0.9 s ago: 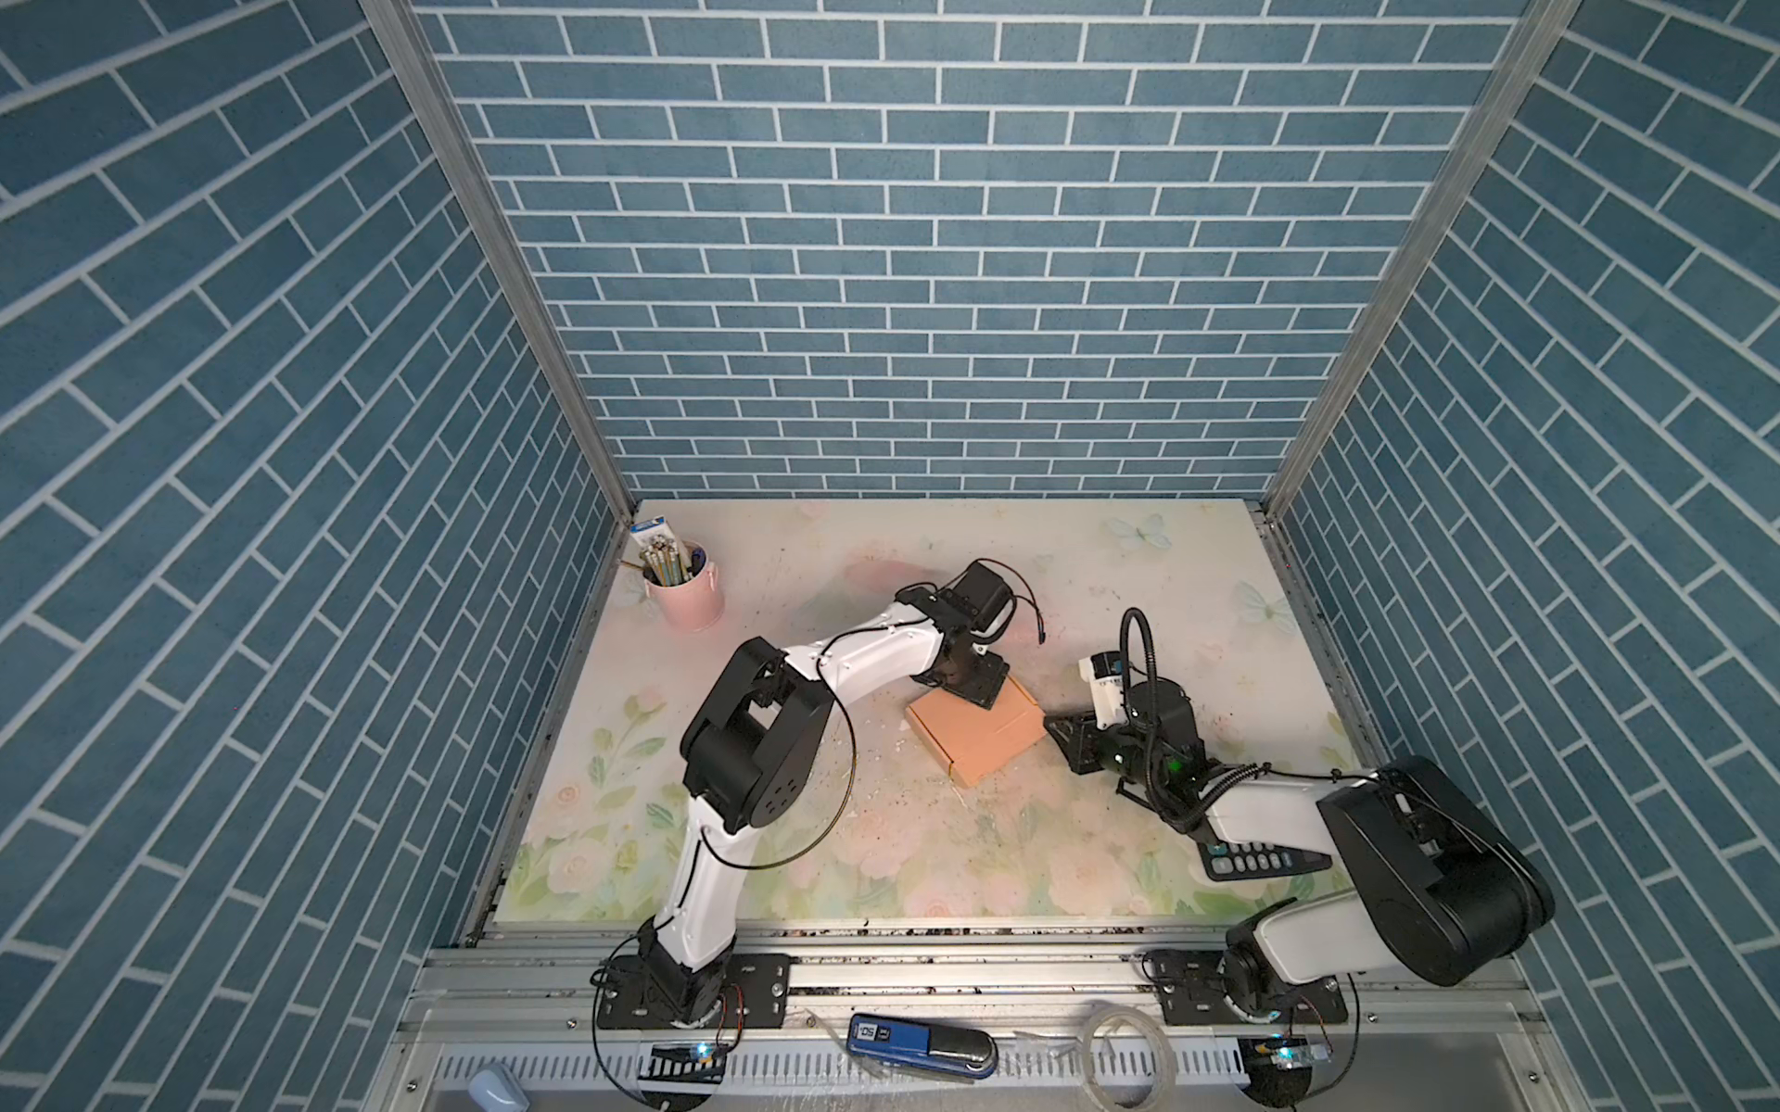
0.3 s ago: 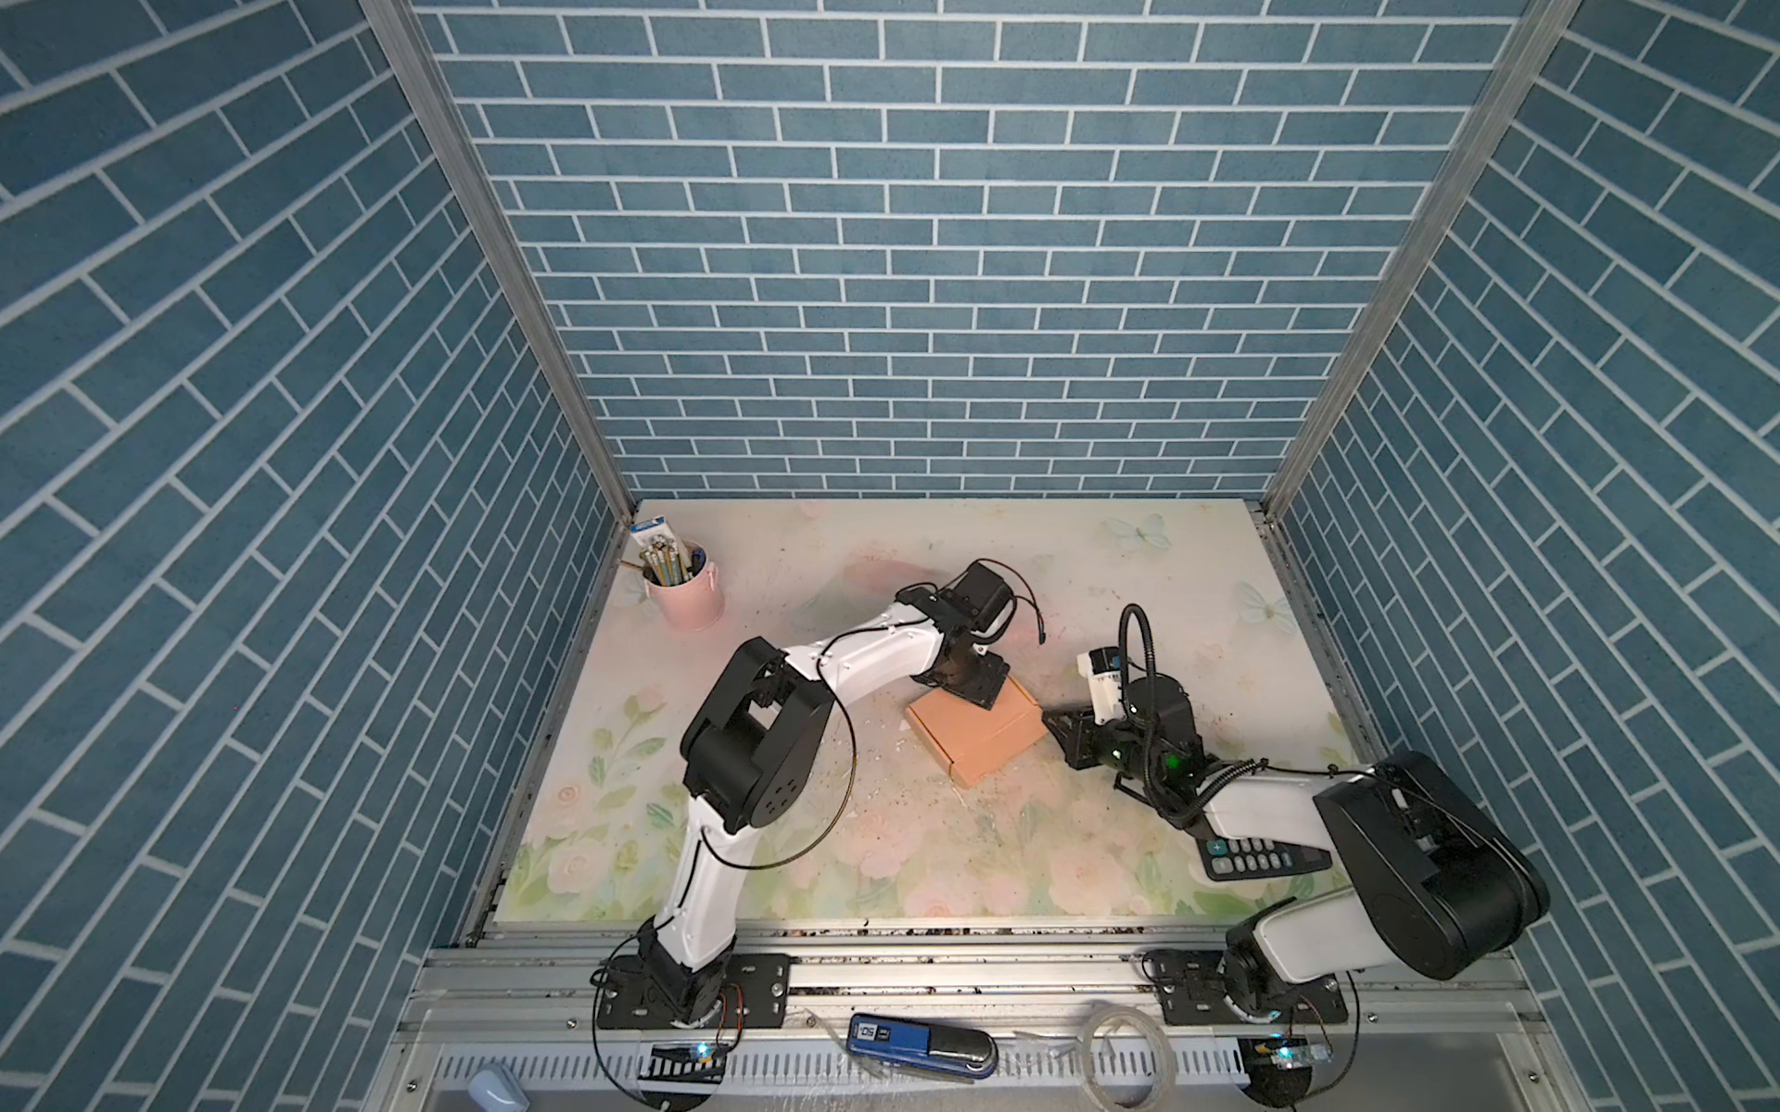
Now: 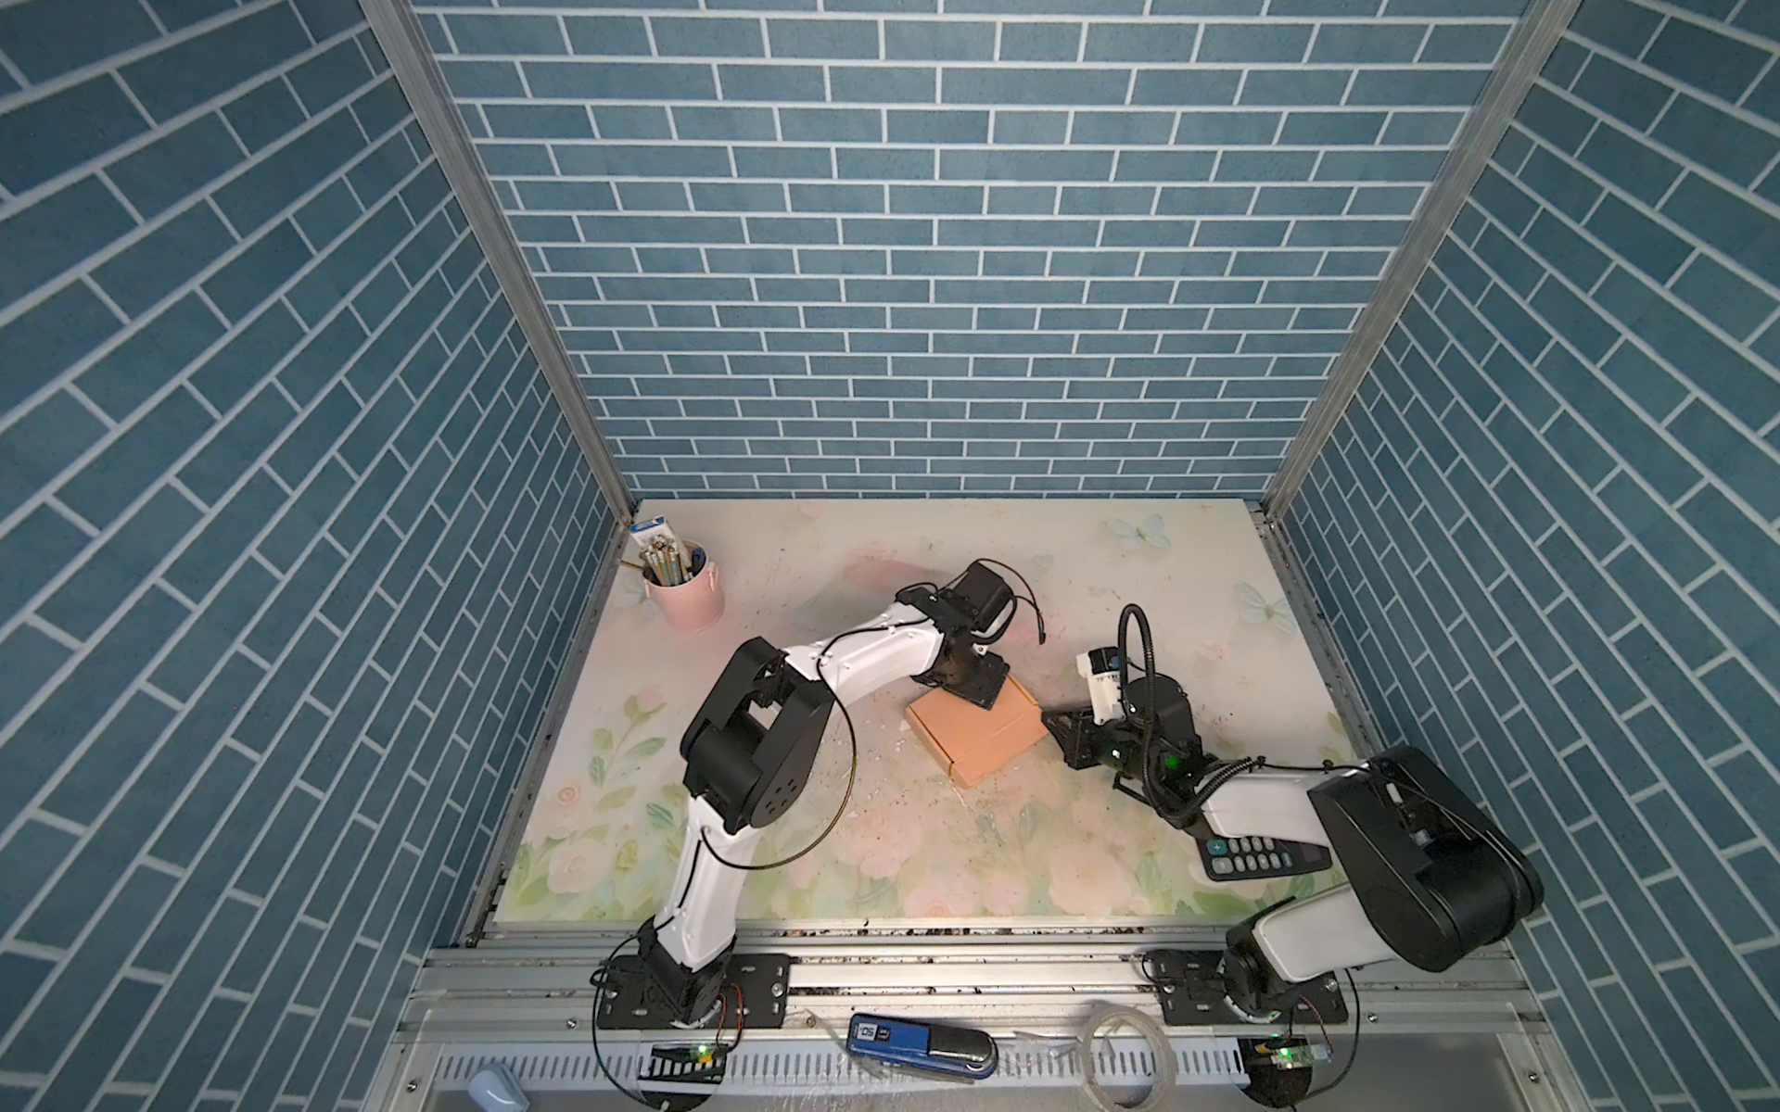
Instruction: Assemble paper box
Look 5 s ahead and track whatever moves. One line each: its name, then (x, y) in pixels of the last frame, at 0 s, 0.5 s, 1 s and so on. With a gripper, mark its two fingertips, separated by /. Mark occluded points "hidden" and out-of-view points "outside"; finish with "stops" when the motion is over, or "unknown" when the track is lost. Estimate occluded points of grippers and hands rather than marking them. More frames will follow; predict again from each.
robot's left gripper: (954, 679)/(993, 697) (954, 679)/(994, 696) (955, 680)/(995, 698) (956, 679)/(997, 697) (919, 664)/(965, 678) (880, 676)/(925, 685) (893, 686)/(936, 696) (902, 698)/(944, 708) (900, 698)/(943, 708) (873, 713)/(918, 719) (895, 738)/(939, 747)
robot's right gripper: (1044, 717)/(1050, 716) (1041, 715)/(1046, 714) (1040, 720)/(1045, 719) (1047, 721)/(1052, 720) (1046, 722)/(1052, 722) (1028, 706)/(1035, 706) (1026, 704)/(1033, 704) (1023, 702)/(1032, 703) (1022, 699)/(1033, 700) (1055, 718)/(1066, 720) (1030, 762)/(1042, 763)

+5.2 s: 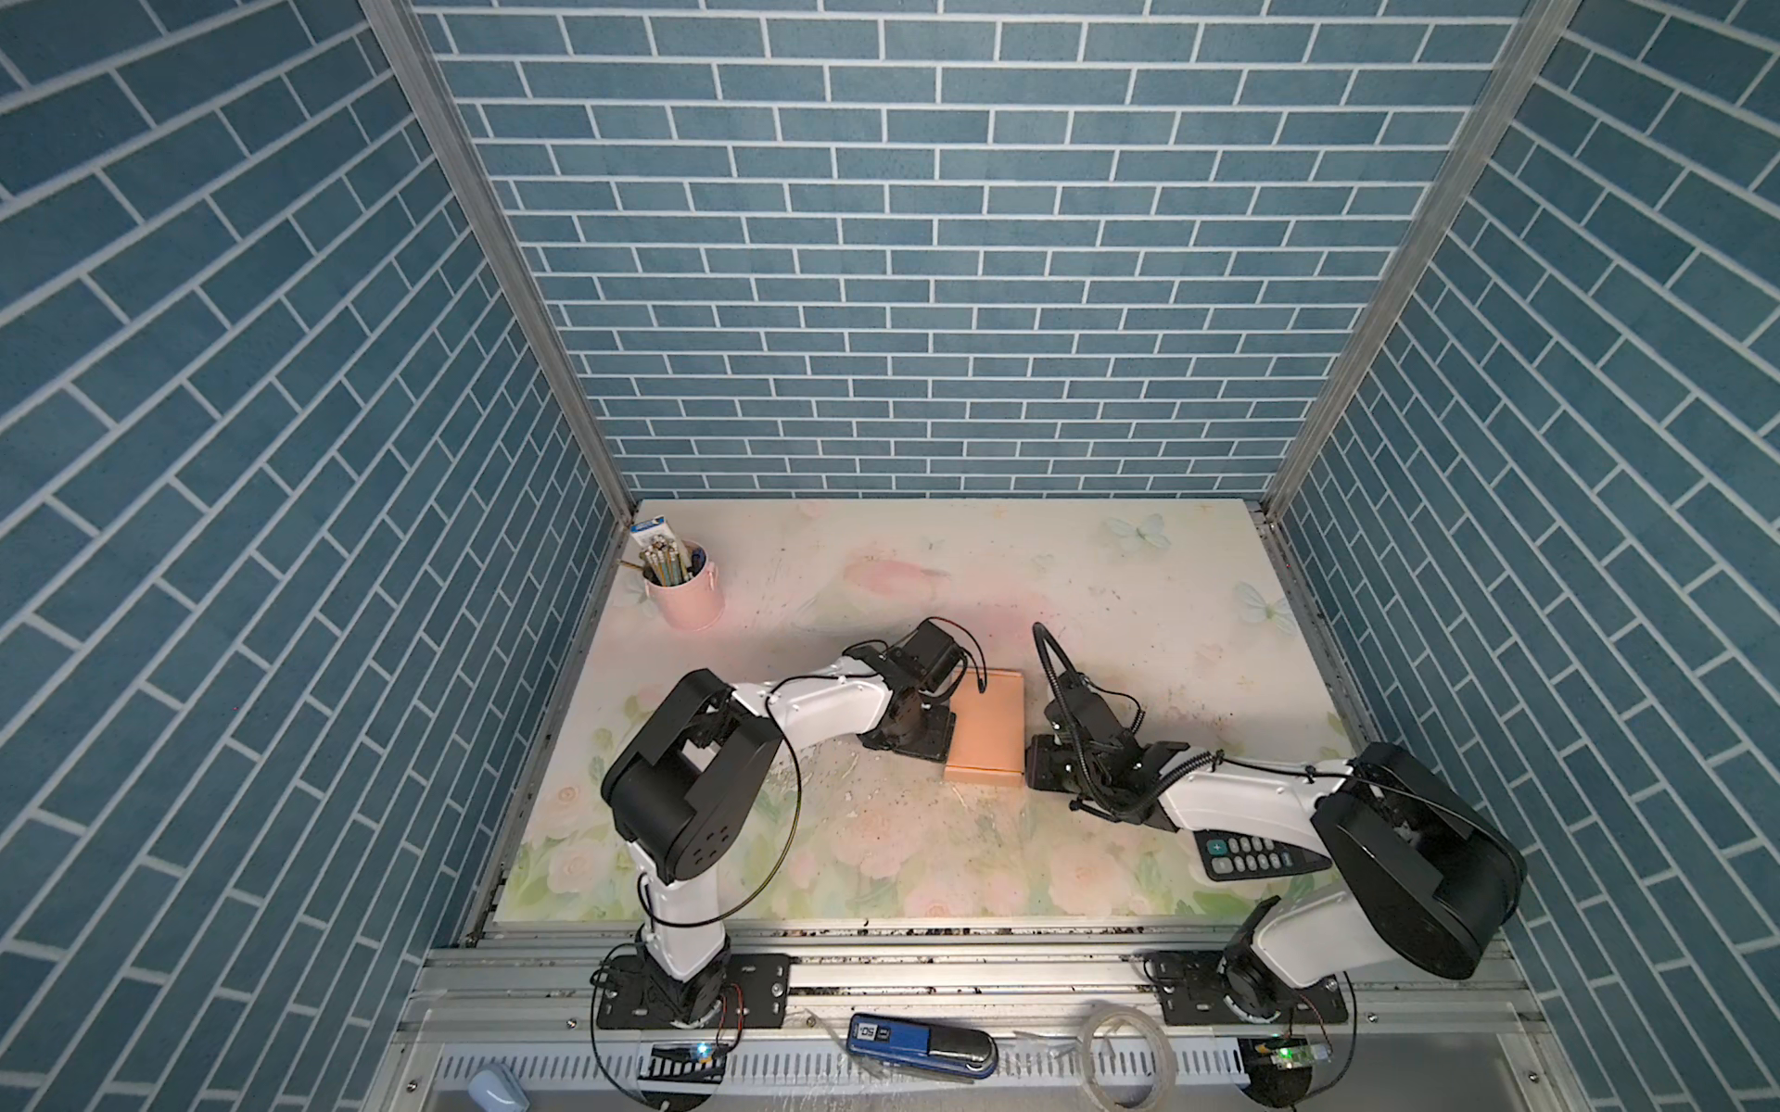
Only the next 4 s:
robot's left gripper: (899, 740)/(943, 749) (888, 737)/(933, 745) (839, 676)/(909, 680) (739, 667)/(819, 673) (636, 717)/(705, 687) (680, 666)/(747, 656) (696, 657)/(762, 658) stops
robot's right gripper: (1024, 758)/(1035, 760) (1013, 741)/(1026, 744) (1059, 706)/(1099, 710) (1153, 668)/(1213, 668) (1207, 671)/(1268, 684) (1206, 672)/(1262, 685) (1207, 665)/(1262, 678) (1196, 638)/(1262, 651) (1193, 646)/(1260, 659)

